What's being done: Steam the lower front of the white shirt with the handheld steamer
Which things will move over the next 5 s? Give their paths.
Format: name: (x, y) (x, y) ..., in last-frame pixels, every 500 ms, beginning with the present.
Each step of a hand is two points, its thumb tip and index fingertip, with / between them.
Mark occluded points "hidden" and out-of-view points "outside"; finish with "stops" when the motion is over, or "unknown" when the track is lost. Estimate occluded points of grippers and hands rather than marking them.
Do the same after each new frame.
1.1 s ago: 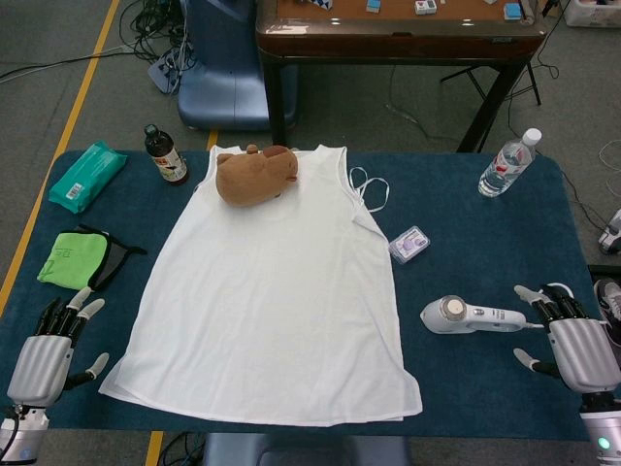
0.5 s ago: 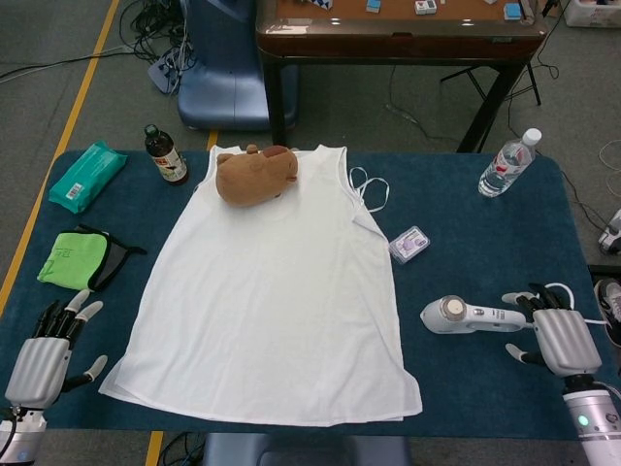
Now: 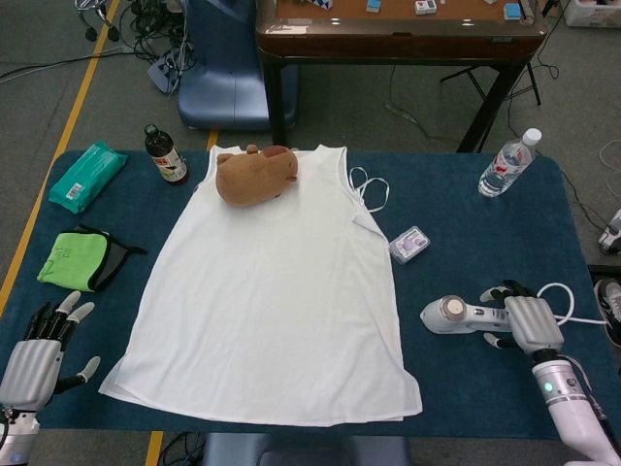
white handheld steamer: (469, 317) (469, 317) (466, 317) (467, 312) (445, 305) (402, 297) (355, 298) (329, 303) (317, 312) (305, 329) (299, 343)
left robot hand: (98, 358)/(93, 304) (95, 359)/(90, 305) (92, 359)/(86, 306) (92, 359)/(85, 305) (100, 356)/(98, 302) (126, 362)/(136, 309) (171, 389)/(188, 335) (201, 408)/(219, 355) (210, 415)/(231, 364) stops
right robot hand: (485, 335)/(481, 299) (481, 330)/(478, 304) (478, 329)/(474, 304) (479, 325)/(475, 299) (460, 319)/(454, 293) (416, 310)/(409, 284) (367, 306)/(358, 282) (343, 309)/(330, 285) (333, 317)/(318, 294) (322, 332)/(307, 313) (317, 343)/(301, 326)

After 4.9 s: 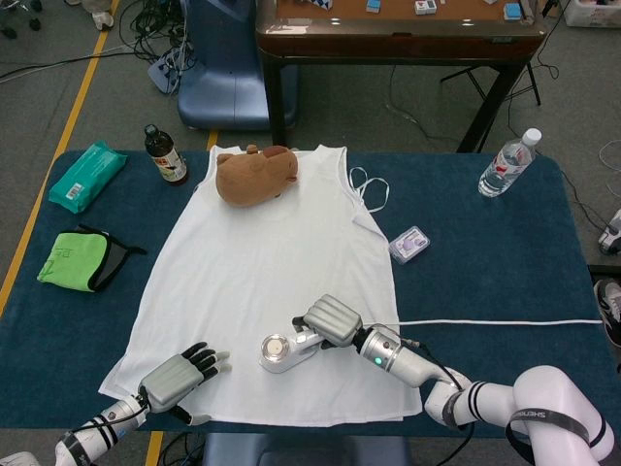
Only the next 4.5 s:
white handheld steamer: (297, 347) (309, 328) (310, 348) (335, 363) (370, 341) (439, 316) (459, 309) (461, 312) stops
left robot hand: (211, 417)/(232, 367) (211, 417)/(232, 368) (210, 417)/(230, 367) (209, 418)/(229, 367) (206, 412)/(226, 360) (199, 390)/(214, 336) (194, 383)/(208, 329) (191, 382)/(204, 327) (186, 375)/(198, 318) (176, 364)/(188, 307)
right robot hand: (315, 347)/(299, 329) (326, 330)/(310, 312) (328, 348)/(311, 330) (354, 361)/(337, 344) (384, 348)/(370, 324) (454, 328)/(443, 299) (475, 323)/(467, 294) (479, 328)/(471, 296) (493, 332)/(477, 272) (506, 331)/(492, 266)

